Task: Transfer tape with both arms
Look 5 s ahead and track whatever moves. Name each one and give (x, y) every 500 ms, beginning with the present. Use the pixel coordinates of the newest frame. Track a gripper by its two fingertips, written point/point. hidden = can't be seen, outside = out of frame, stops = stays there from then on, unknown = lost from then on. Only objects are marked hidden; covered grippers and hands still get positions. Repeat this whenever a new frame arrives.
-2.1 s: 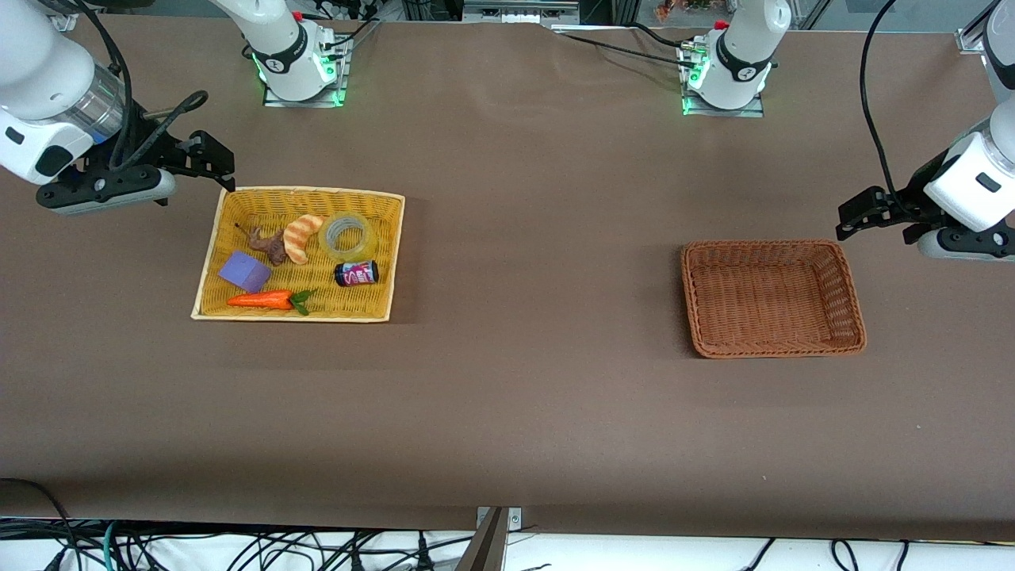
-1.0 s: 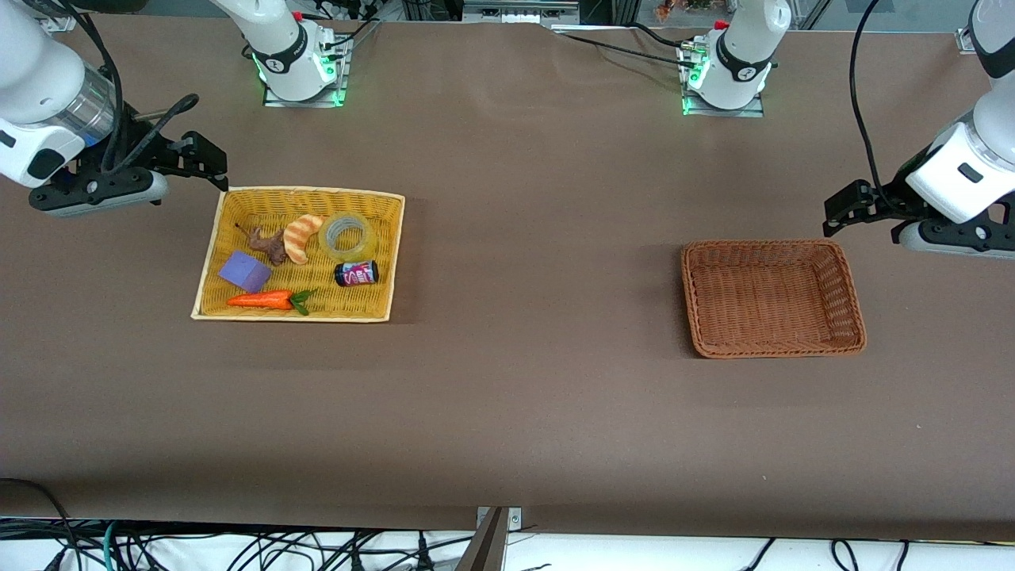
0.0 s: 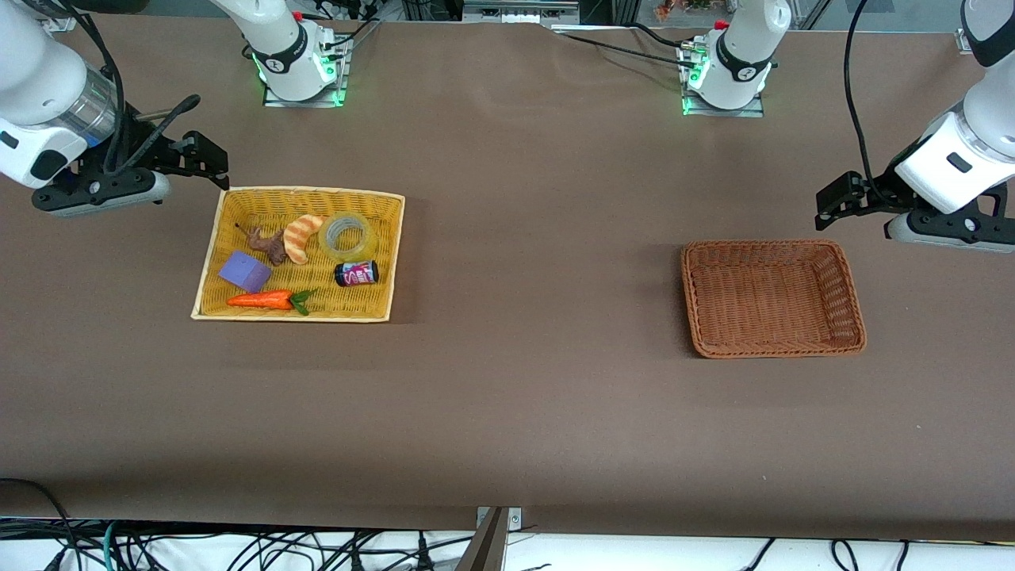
yellow tape roll: (346, 236) (346, 236) (346, 236) (346, 236) (346, 236) (346, 236) (350, 241) (359, 247) (458, 230) (561, 218) (573, 229)
robot's right gripper: (163, 198)/(225, 186) (169, 200)/(230, 187) (218, 213)/(272, 202) (282, 228)/(328, 221) (303, 234)/(344, 228) (316, 240)/(346, 236) (326, 243)/(335, 242) (321, 249)/(331, 247) (443, 217)/(454, 217) (534, 213)/(543, 214) (549, 223)/(558, 224)

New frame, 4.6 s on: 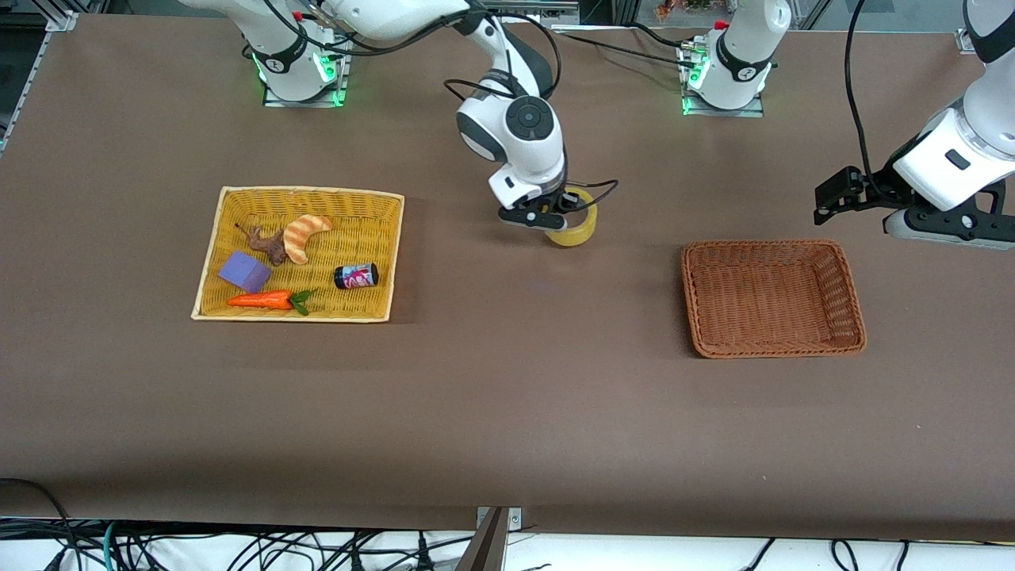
yellow tape roll: (571, 217) (574, 231) (574, 232) (574, 232) (574, 232) (574, 232) hidden hidden hidden hidden (690, 237)
robot's left gripper: (818, 218)/(881, 226) (807, 216)/(870, 226) (801, 209)/(861, 219) (770, 222)/(828, 234) (680, 251)/(732, 267) (572, 246)/(614, 267) (563, 248)/(601, 268) (565, 224)/(599, 245) (582, 238)/(596, 248) (609, 235)/(617, 241) (714, 250)/(724, 257)
robot's right gripper: (544, 212)/(553, 214) (546, 223)/(560, 226) (521, 232)/(561, 240) (425, 247)/(475, 245) (275, 227)/(333, 218) (197, 207)/(257, 199) (175, 204)/(236, 196) (168, 204)/(229, 195) (153, 196)/(213, 187) stops

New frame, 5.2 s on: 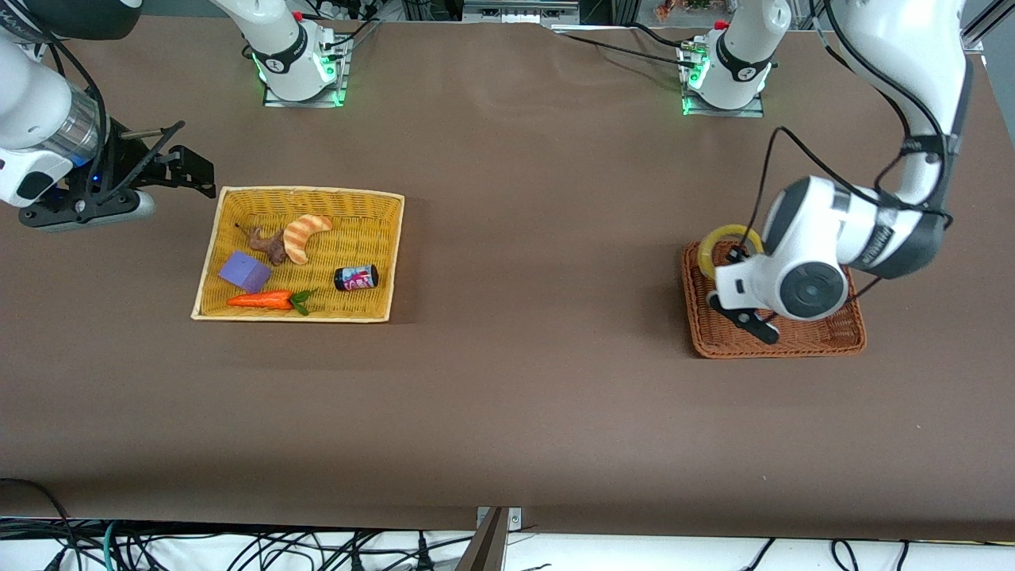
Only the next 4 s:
yellow tape roll: (730, 254) (731, 270) stops
robot's left gripper: (749, 266)/(758, 272) (750, 282)/(759, 287) (744, 285)/(767, 297) (735, 267)/(778, 293) (737, 258)/(790, 283) (765, 260)/(824, 276) (781, 243)/(840, 243) (779, 229)/(837, 229) (776, 229)/(835, 228)
robot's right gripper: (151, 203)/(211, 193) (148, 204)/(209, 195) (147, 206)/(208, 197) (146, 208)/(207, 199) (143, 209)/(204, 200) (119, 210)/(181, 204) (109, 211)/(172, 206) stops

